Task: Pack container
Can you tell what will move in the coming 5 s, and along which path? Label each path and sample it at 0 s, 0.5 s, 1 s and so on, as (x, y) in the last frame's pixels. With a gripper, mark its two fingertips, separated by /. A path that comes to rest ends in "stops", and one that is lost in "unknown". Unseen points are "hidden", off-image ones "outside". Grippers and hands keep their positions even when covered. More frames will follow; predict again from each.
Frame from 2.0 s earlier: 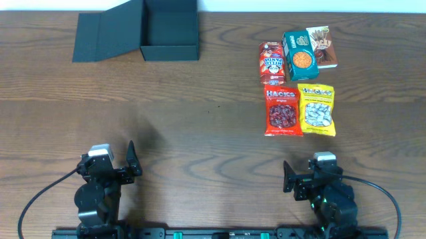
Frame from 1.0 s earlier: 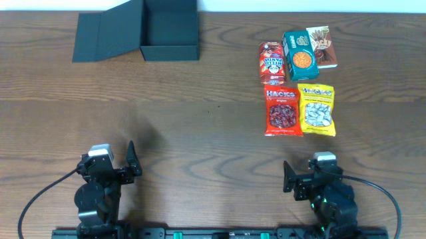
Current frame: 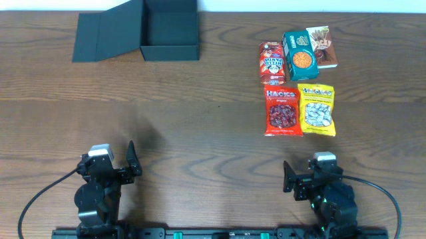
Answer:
dark green box with hinged lid: (138, 32) (138, 32) (138, 32) (138, 32) (138, 32) (138, 32) (139, 31) (139, 32) (139, 39) (142, 58) (145, 66)
robot's left gripper: (98, 147)/(131, 142) (105, 146)/(137, 142) (108, 128)/(138, 125) (111, 76)/(140, 69) (151, 33)/(180, 33) (168, 45)/(194, 49) (168, 36)/(195, 41) (168, 36)/(194, 39) (162, 55)/(188, 61) (167, 80)/(192, 85) (167, 89)/(193, 92)

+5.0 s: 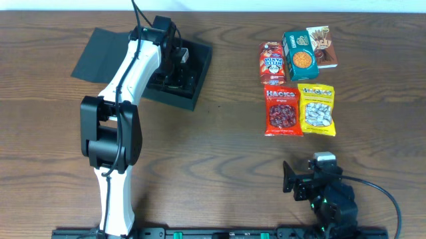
dark green box with hinged lid: (145, 66) (146, 70) (146, 70) (146, 70) (145, 70) (169, 71) (187, 78) (189, 81) (190, 79) (192, 76) (197, 79)
robot's left gripper: (167, 89)/(193, 92) (169, 91)/(196, 85) (149, 84)/(175, 67) (156, 108)/(175, 90) (160, 102)/(166, 97) (156, 100)/(158, 99) (155, 99)/(156, 99) (154, 98)/(158, 98) (158, 99)/(158, 99) (161, 96)/(162, 96) (165, 99)/(165, 99)

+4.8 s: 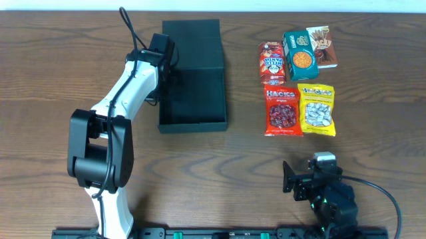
dark green box with hinged lid: (192, 77) (204, 82) (202, 86) stops
robot's left gripper: (161, 97)/(162, 97) (171, 100)/(172, 100) (169, 107)/(170, 107) (170, 111)/(170, 111) (170, 112)/(171, 112) (159, 108)/(188, 111) (151, 54)/(185, 54) (95, 40)/(130, 32) (94, 35)/(129, 28) (94, 34)/(129, 27) (93, 31)/(129, 25)
robot's right gripper: (285, 162)/(318, 159) (285, 162)/(318, 159) (285, 162)/(318, 159) (285, 162)/(318, 159) (285, 162)/(318, 159) (285, 162)/(318, 159) (285, 162)/(318, 159) (285, 162)/(318, 159) (300, 131)/(330, 129) (330, 115)/(351, 121) (326, 32)/(360, 42)

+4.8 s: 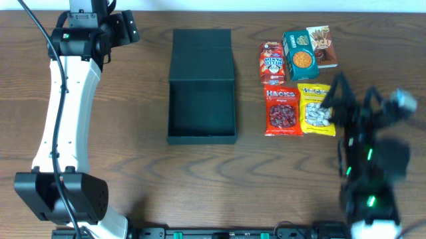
teal cookie box: (300, 56) (300, 56) (301, 56) (301, 56) (302, 56) (302, 56) (298, 48) (295, 41) (282, 41) (230, 72) (205, 98)
robot's left gripper: (93, 32)/(129, 25) (93, 31)/(129, 25) (94, 36)/(129, 30) (94, 38)/(130, 32) (94, 38)/(130, 33) (94, 38)/(130, 33) (92, 38)/(128, 33) (85, 39)/(121, 33) (65, 46)/(102, 37) (43, 56)/(80, 45) (44, 58)/(81, 47)
robot's right gripper: (336, 67)/(367, 80) (312, 6)/(345, 11) (284, 41)/(313, 42) (286, 57)/(314, 55) (290, 50)/(319, 48) (289, 56)/(317, 54) (291, 55)/(315, 55) (288, 44)/(311, 44) (267, 31)/(289, 29) (207, 74)/(229, 68) (193, 102)/(214, 99)

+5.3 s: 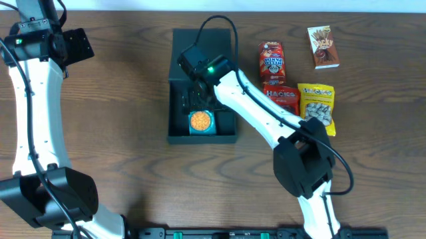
teal cookie box: (201, 111) (201, 111) (201, 111) (196, 111) (186, 111) stops
robot's right gripper: (189, 110)/(220, 107) (211, 108)/(211, 108) (220, 111)/(220, 111) (208, 115)/(208, 115) (202, 120)/(202, 120) (200, 115)/(200, 115) (204, 113)/(204, 113) (269, 35)/(270, 34) (341, 20)/(378, 24) (312, 45)/(342, 40) (310, 52)/(339, 47)

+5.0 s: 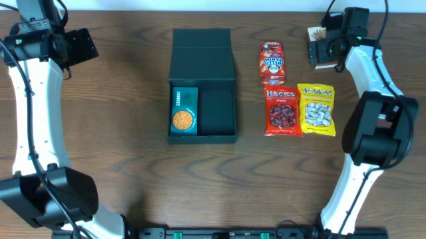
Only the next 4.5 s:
brown Pocky box: (324, 47) (324, 47) (324, 46) (315, 46) (306, 46) (299, 45) (294, 42) (268, 44) (215, 77) (224, 88)
robot's right gripper: (310, 52)/(339, 47) (313, 56)/(342, 51) (317, 56)/(346, 53) (313, 60)/(341, 58) (309, 60)/(332, 58) (288, 61)/(309, 58) (293, 50)/(315, 48) (257, 68)/(279, 65) (211, 99)/(232, 91) (216, 107)/(239, 105)

